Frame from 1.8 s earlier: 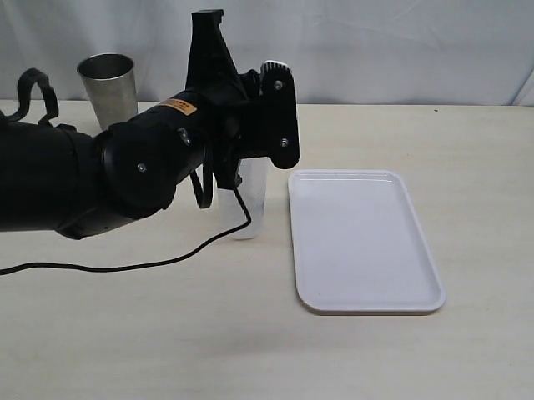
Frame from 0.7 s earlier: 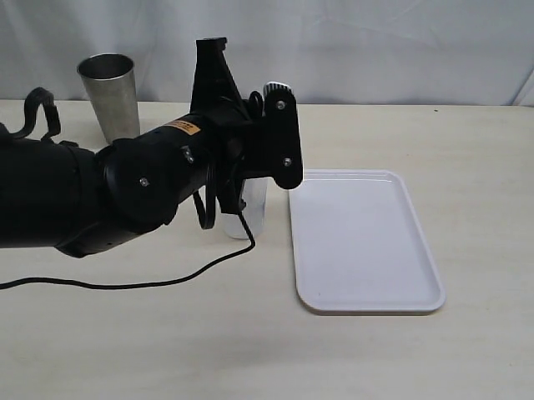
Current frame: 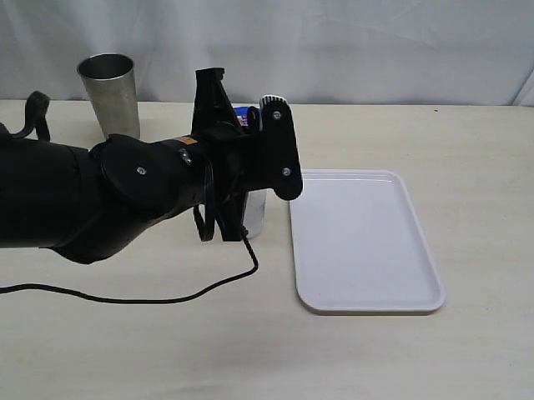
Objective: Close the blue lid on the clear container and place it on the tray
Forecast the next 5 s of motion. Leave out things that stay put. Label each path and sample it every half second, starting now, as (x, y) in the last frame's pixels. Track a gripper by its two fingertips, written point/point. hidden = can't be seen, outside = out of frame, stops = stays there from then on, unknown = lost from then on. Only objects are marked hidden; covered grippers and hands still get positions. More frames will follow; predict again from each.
robot's left gripper: (260, 142)/(260, 145) (258, 147)/(259, 149) (259, 150)/(259, 153) (257, 152)/(258, 155) (259, 151)/(259, 154) (258, 144)/(258, 147) (257, 144)/(258, 146) (257, 143)/(258, 146) (260, 145)/(261, 147) (256, 138)/(256, 141) (248, 152)/(249, 154)

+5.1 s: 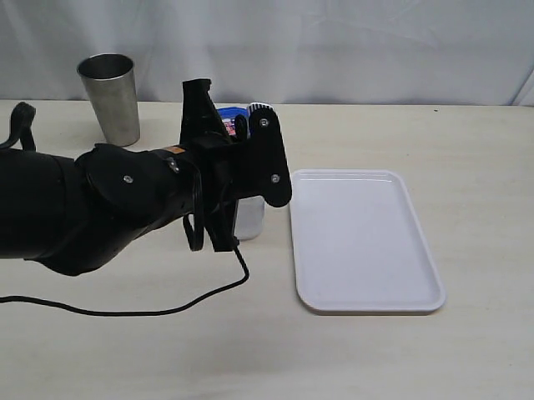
robot's left gripper: (248, 152)/(249, 154) (254, 150)/(255, 153) (254, 152)/(254, 154) (253, 152)/(254, 154) (253, 147)/(255, 160) (247, 133)/(256, 177) (223, 115)/(242, 160) (187, 130)/(188, 131) (154, 125)/(154, 125) (175, 149)/(175, 149) (178, 129)/(178, 129)

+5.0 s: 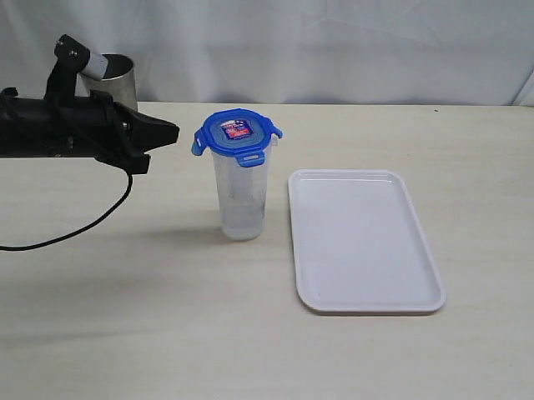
robot's left gripper: (178, 129)/(178, 129) (172, 120)/(172, 120) (164, 179)/(164, 179) (191, 183)/(191, 183) (196, 175)/(196, 175) (191, 178)/(191, 178) stops
robot's right gripper: outside outside (381, 93)/(383, 92) (348, 107)/(350, 106) (318, 102)/(320, 101) (303, 110)/(305, 109) (277, 123)/(278, 121) (275, 134)/(276, 131) (280, 129)/(282, 127) (280, 118)/(281, 115) (274, 121)/(275, 119)

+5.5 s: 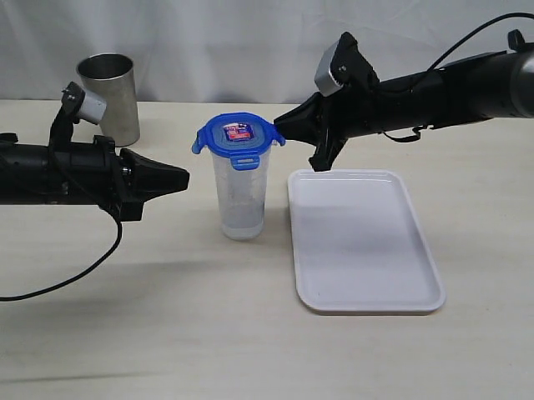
robot's left gripper: (188, 179)/(188, 179) (189, 172)/(189, 172) (182, 175)/(182, 175) (181, 175)/(181, 175) (196, 168)/(196, 168) (206, 162)/(206, 162) (208, 171)/(208, 171) (203, 167)/(203, 167) (170, 183)/(170, 183) (98, 158)/(98, 158) outside
robot's right gripper: (273, 129)/(274, 127) (274, 131)/(275, 129) (301, 96)/(303, 94) (280, 122)/(282, 121) (281, 118)/(283, 117) (282, 117)/(283, 115) (282, 116)/(284, 115) (282, 116)/(284, 115) (285, 120)/(286, 118) stops

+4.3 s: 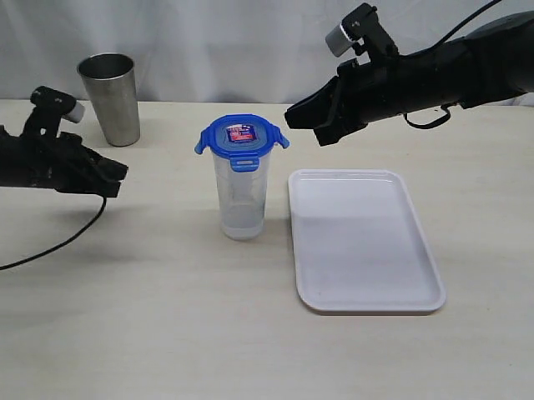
robot's left gripper: (123, 169)/(123, 169) outside (63, 108)/(63, 108) (153, 185)/(159, 197) (165, 182)/(174, 200) (164, 181)/(174, 199) (165, 183)/(175, 201) (171, 163)/(199, 203) (225, 169)/(248, 214) (251, 169)/(274, 213) (255, 164)/(278, 208)

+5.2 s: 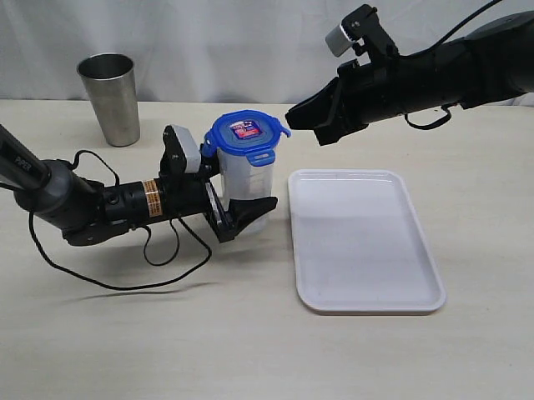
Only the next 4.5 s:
blue lid: (245, 135) (246, 138) (234, 148) (223, 158) (211, 168) (205, 164) (200, 163) (202, 165) (209, 162) (207, 162)
clear container: (246, 181) (246, 182) (236, 193) (225, 204) (214, 216) (212, 212) stops
robot's left gripper: (253, 159)/(278, 202) (256, 164)/(275, 197) (227, 173)/(242, 205) (227, 197)/(234, 236) (233, 199)/(238, 238) (232, 196)/(239, 235) stops
robot's right gripper: (287, 121)/(288, 119) (292, 125)/(303, 118) (310, 81)/(335, 80) (245, 119)/(276, 121) (232, 160)/(264, 166) (216, 162)/(245, 167) (208, 172)/(231, 180) (213, 173)/(237, 179) (221, 166)/(257, 166) (213, 173)/(223, 138)

